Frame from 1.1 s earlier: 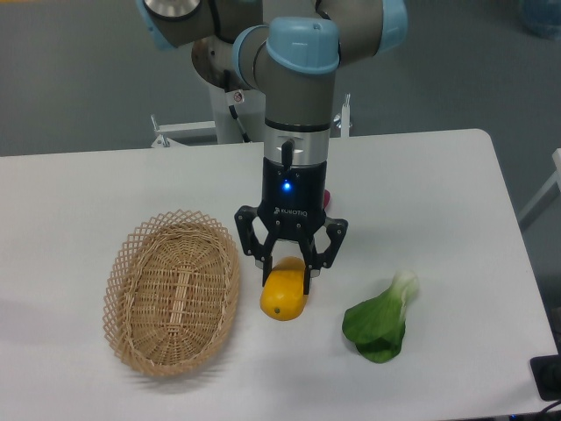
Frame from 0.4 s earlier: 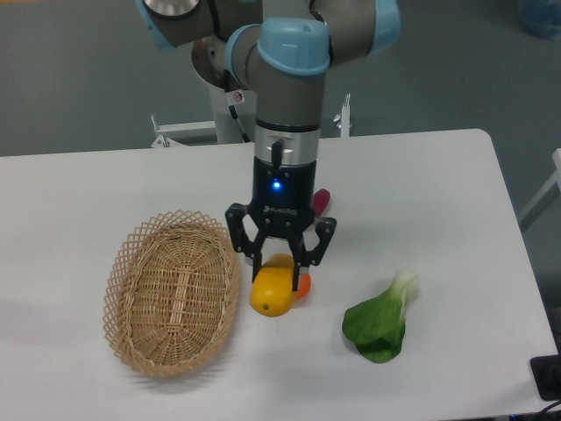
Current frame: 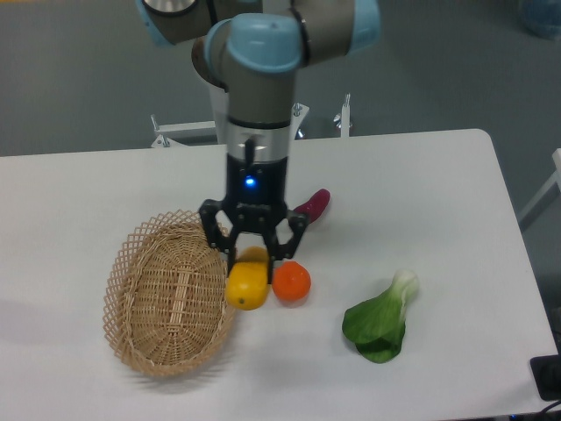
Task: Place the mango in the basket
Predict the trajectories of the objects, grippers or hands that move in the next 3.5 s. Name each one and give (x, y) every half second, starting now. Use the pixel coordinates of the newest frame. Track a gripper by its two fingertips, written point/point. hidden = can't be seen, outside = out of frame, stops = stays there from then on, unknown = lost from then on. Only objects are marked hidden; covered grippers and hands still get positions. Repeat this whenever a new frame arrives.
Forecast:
yellow mango: (248, 279) (189, 279) (165, 291) (168, 292) (171, 292) stops
gripper: (262, 280)/(239, 276) (202, 275)/(182, 272) (175, 289)/(157, 284) (179, 293)/(161, 287) (186, 294)/(153, 284) (221, 291)/(173, 282) (293, 262)/(243, 251) (322, 259)/(268, 241)

